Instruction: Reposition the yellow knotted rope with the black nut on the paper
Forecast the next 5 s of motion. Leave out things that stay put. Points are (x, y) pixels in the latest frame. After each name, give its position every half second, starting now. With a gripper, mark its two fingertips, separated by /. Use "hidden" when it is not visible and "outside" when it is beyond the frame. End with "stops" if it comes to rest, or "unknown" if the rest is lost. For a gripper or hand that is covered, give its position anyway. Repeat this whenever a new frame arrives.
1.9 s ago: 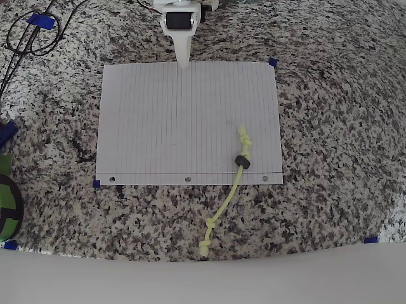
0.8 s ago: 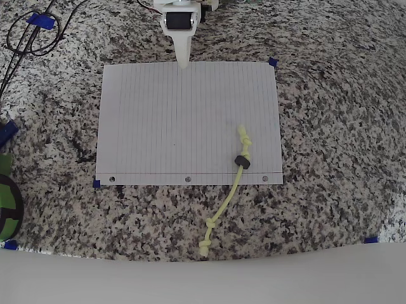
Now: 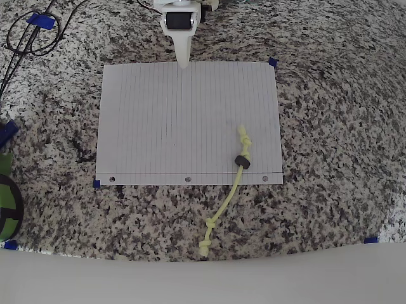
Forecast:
yellow knotted rope with black nut: (233, 189) (233, 189) (233, 189) (233, 189) (233, 189) (233, 189) (233, 189) (232, 187) (230, 187) (230, 191) (223, 180)
white gripper with green fingertips: (183, 67)/(183, 68) (186, 69)/(187, 70) (190, 76)/(192, 76) (196, 108)/(204, 107) (213, 132)/(233, 129) (228, 144)/(251, 139) (230, 146)/(251, 141) (237, 148)/(258, 142) (240, 144)/(259, 139) (239, 145)/(252, 141) (243, 137)/(255, 137)

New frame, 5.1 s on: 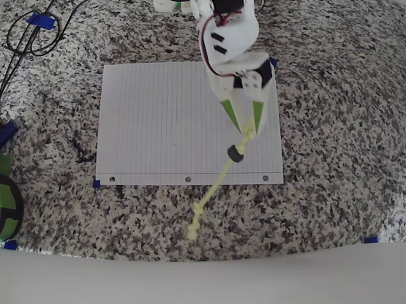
yellow knotted rope with black nut: (221, 177) (192, 114) (170, 70) (130, 67) (117, 70) (149, 89) (173, 97) stops
white gripper with green fingertips: (244, 135)/(256, 136) (206, 79)/(216, 78) (179, 39)/(186, 37) (140, 43)/(142, 41) (128, 53)/(129, 53) (178, 67)/(187, 68) (211, 73)/(230, 72) (209, 77)/(229, 75) (173, 82)/(191, 87) (143, 89)/(159, 100) (110, 92)/(126, 110)

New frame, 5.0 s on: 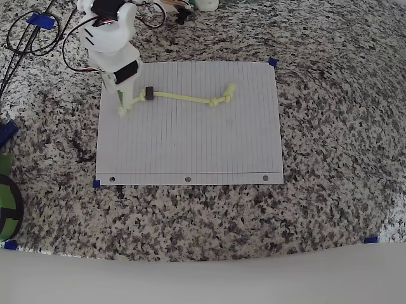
yellow knotted rope with black nut: (176, 98) (176, 98) (176, 98) (177, 97) (174, 96) (150, 103) (96, 83) (110, 66) (148, 78) (167, 77) (93, 61)
white gripper with green fingertips: (110, 92)/(126, 110) (108, 95)/(123, 111) (117, 101)/(131, 115) (123, 105)/(136, 116) (123, 108)/(130, 115) (96, 106)/(98, 110) (58, 59)/(57, 61) (85, 45)/(86, 46) (138, 61)/(152, 61) (163, 61)/(180, 61) (82, 46)/(95, 46)

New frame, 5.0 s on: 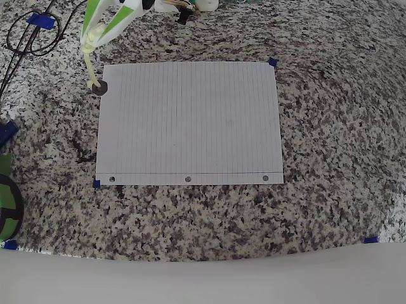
yellow knotted rope with black nut: (93, 61) (129, 75) (168, 88) (187, 93) (199, 98) (211, 108) stops
white gripper with green fingertips: (82, 46)/(95, 46) (115, 63)/(128, 65) (179, 75)/(193, 70) (215, 76)/(227, 68) (236, 73)/(250, 64) (234, 74)/(260, 67) (200, 82)/(228, 82) (173, 87)/(194, 98) (174, 89)/(192, 102) (176, 90)/(191, 100) (159, 90)/(169, 98)

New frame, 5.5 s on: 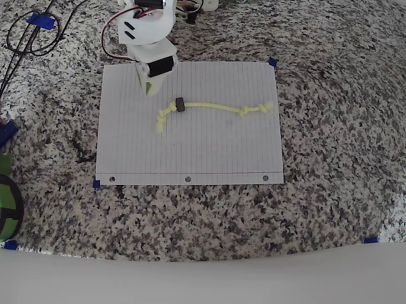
yellow knotted rope with black nut: (209, 108) (209, 108) (204, 108) (180, 101) (178, 101) (178, 105) (177, 110) (173, 119) stops
white gripper with green fingertips: (143, 90)/(148, 97) (191, 100)/(197, 102) (178, 107)/(183, 110) (153, 106)/(155, 109) (142, 116)/(145, 119) (136, 113)/(139, 116) (132, 107)/(134, 110) (133, 110)/(134, 112) (155, 123)/(159, 125) (172, 131)/(177, 132) (173, 130)/(178, 132)

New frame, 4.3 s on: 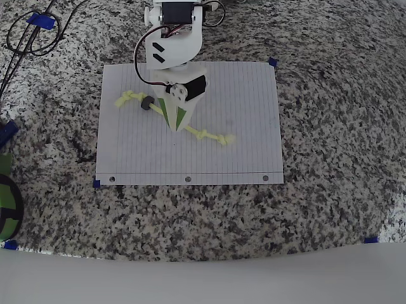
yellow knotted rope with black nut: (173, 119) (173, 119) (173, 119) (174, 113) (176, 107) (177, 101) stops
white gripper with green fingertips: (172, 130)/(177, 132) (173, 131)/(178, 132) (173, 129)/(178, 130) (174, 127)/(179, 128) (174, 125)/(180, 126) (174, 123)/(180, 124) (156, 81)/(158, 82) (166, 67)/(166, 67) (173, 64)/(173, 65) (180, 62)/(180, 63) (184, 61)/(184, 62)

